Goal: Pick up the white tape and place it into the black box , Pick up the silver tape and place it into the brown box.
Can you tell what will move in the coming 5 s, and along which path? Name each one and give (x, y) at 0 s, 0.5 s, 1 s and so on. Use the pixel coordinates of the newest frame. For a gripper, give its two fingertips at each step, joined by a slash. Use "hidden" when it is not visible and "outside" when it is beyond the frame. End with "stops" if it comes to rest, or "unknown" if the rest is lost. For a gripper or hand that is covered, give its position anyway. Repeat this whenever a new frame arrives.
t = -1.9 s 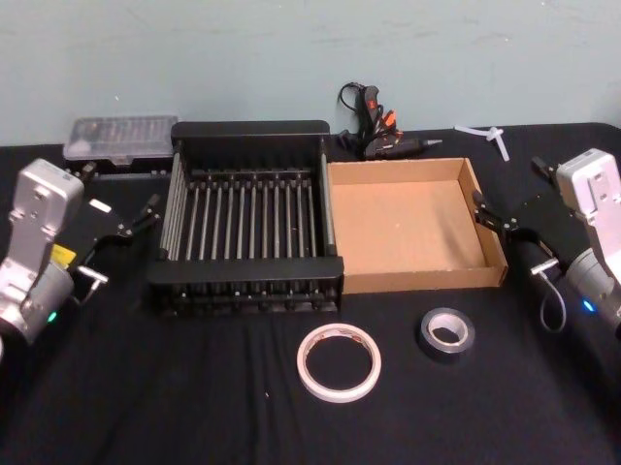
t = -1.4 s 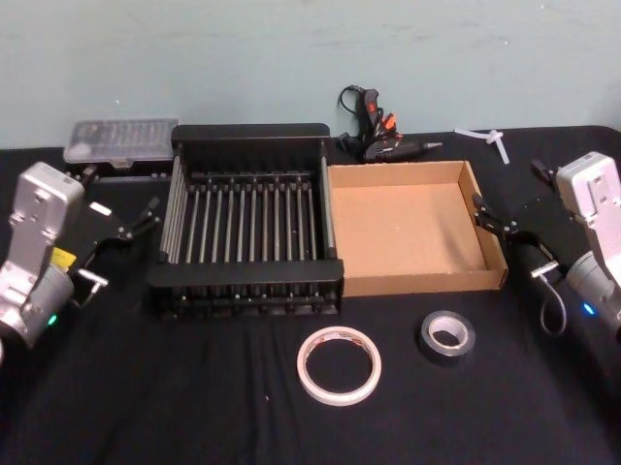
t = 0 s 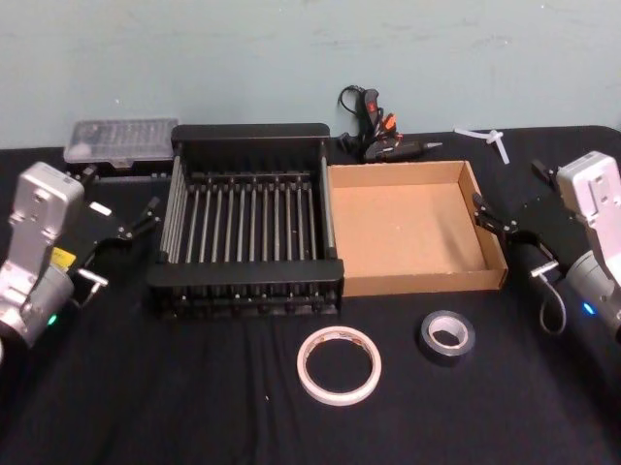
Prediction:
robot's right gripper: (477, 186)/(533, 158) (476, 193)/(532, 166) (467, 216)/(523, 187) (457, 263)/(511, 233) (455, 308)/(506, 279) (452, 313)/(501, 286) (446, 314)/(494, 287) (442, 315)/(489, 288) (442, 317)/(488, 290) (442, 316)/(487, 291) (452, 310)/(477, 296)

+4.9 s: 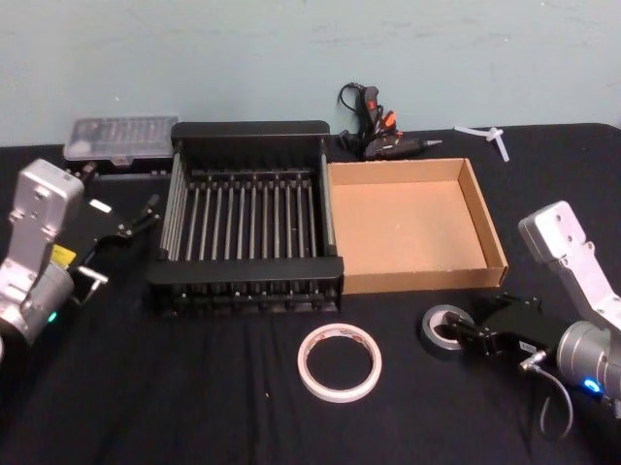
silver tape roll: (447, 332) (455, 327) (454, 321) (452, 298) (456, 249) (450, 213) (436, 192) (423, 186) (417, 198) (418, 205) (418, 205)
robot's right gripper: (449, 311)/(479, 294) (462, 306)/(471, 301) (462, 301)/(470, 297) (457, 277)/(465, 272) (466, 222)/(475, 217) (467, 174)/(476, 168) (451, 151)/(460, 146) (428, 167)/(437, 162) (424, 173)/(432, 168) (414, 176)/(440, 162) (405, 182)/(451, 156)

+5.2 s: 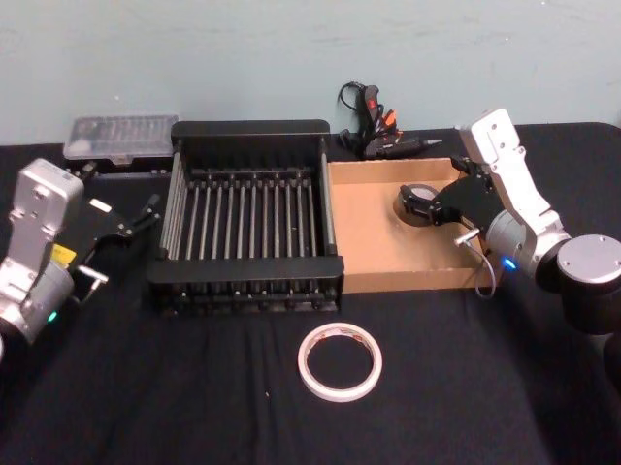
robot's right gripper: (404, 183)/(452, 156) (409, 180)/(457, 153) (417, 201)/(466, 171) (400, 259)/(446, 224) (375, 315)/(417, 276) (349, 341)/(389, 298) (342, 349)/(382, 306) (340, 349)/(379, 308) (337, 349)/(376, 309) stops

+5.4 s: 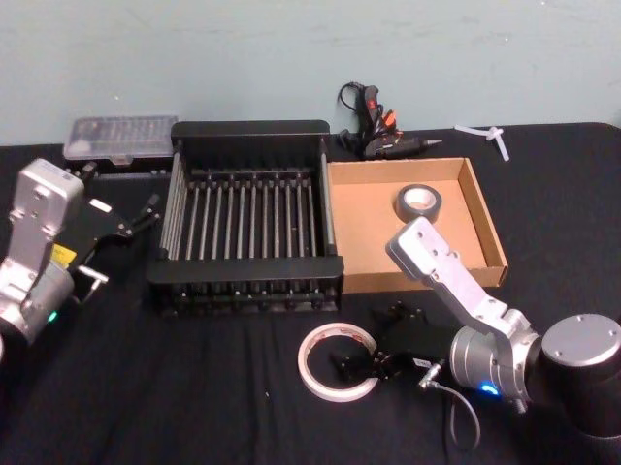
white tape roll: (340, 363) (340, 363) (340, 364) (340, 368) (339, 361) (336, 351) (333, 329) (331, 268) (319, 203) (293, 174) (275, 176)
robot's right gripper: (335, 350)/(374, 310) (336, 347)/(371, 312) (345, 339)/(363, 320) (355, 332)/(359, 327) (353, 326)/(357, 321) (350, 308)/(354, 303) (346, 292)/(350, 287) (349, 224)/(354, 219) (339, 163)/(344, 158) (310, 137)/(314, 133) (290, 144)/(295, 140)

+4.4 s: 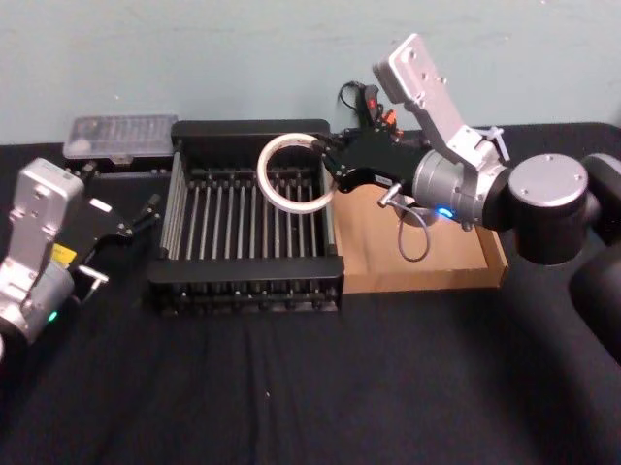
white tape roll: (297, 173) (276, 174) (272, 181) (273, 204) (275, 218) stops
robot's right gripper: (316, 139)/(320, 135) (293, 142)/(297, 138) (286, 152)/(290, 148) (283, 153)/(292, 145) (272, 161)/(300, 136) (267, 165)/(306, 130) (300, 146)/(343, 111) (387, 145)/(438, 113) (428, 177)/(481, 147) (429, 188)/(481, 159) (428, 188)/(480, 158)

